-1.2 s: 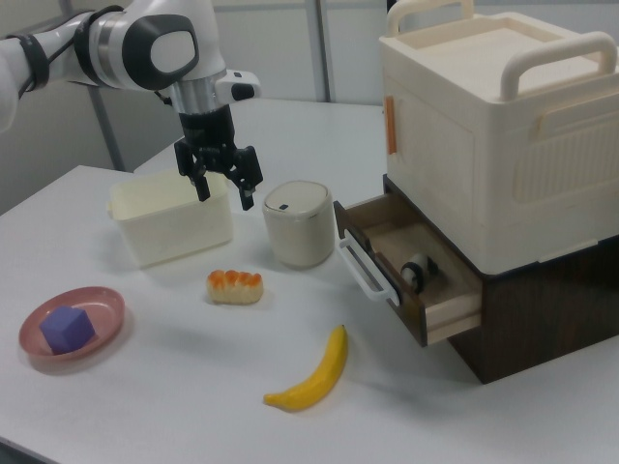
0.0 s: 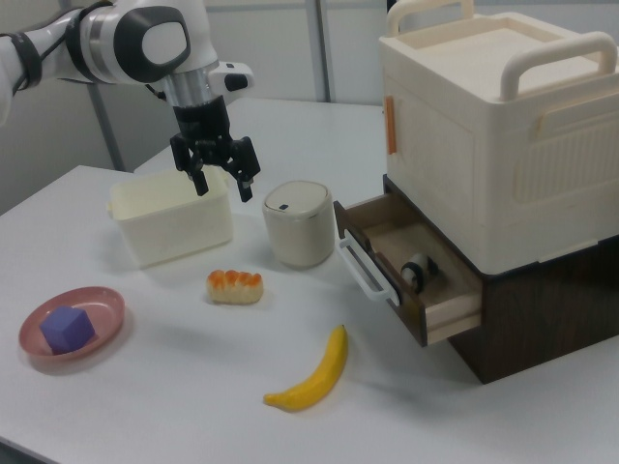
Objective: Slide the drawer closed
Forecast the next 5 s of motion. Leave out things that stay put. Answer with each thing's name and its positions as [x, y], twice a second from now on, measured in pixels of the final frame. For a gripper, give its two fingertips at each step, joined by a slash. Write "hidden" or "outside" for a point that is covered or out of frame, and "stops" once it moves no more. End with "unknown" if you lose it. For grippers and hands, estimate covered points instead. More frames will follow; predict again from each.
wooden drawer with white handle: [408, 265] [408, 265] [408, 265] [408, 265] [408, 265] [408, 265] [412, 264] [420, 260] [428, 257] [440, 253] [456, 248]
gripper: [247, 199]/[206, 194] [242, 200]/[208, 197] [227, 203]/[219, 202] [223, 202]/[223, 202] [229, 204]/[229, 204] [263, 227]/[263, 227] [293, 276]/[293, 276] [329, 291]/[329, 291] [360, 277]/[360, 277] [385, 273]/[385, 273] [401, 268]/[400, 268]

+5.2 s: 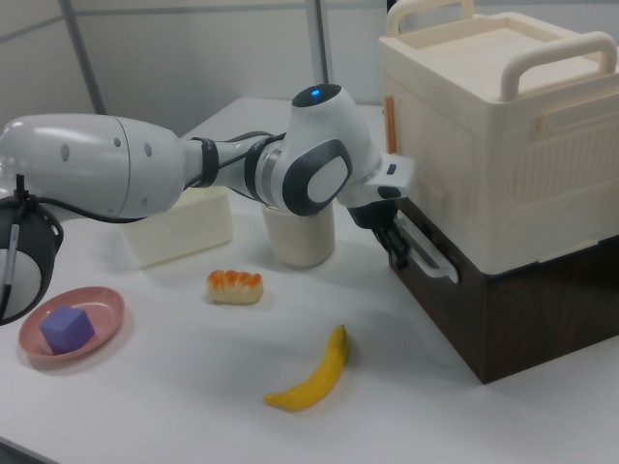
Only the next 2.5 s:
gripper: [404, 265]/[404, 265] [404, 266]/[404, 266] [356, 240]/[356, 240] [266, 203]/[266, 203] [225, 192]/[222, 191] [237, 191]/[203, 186]

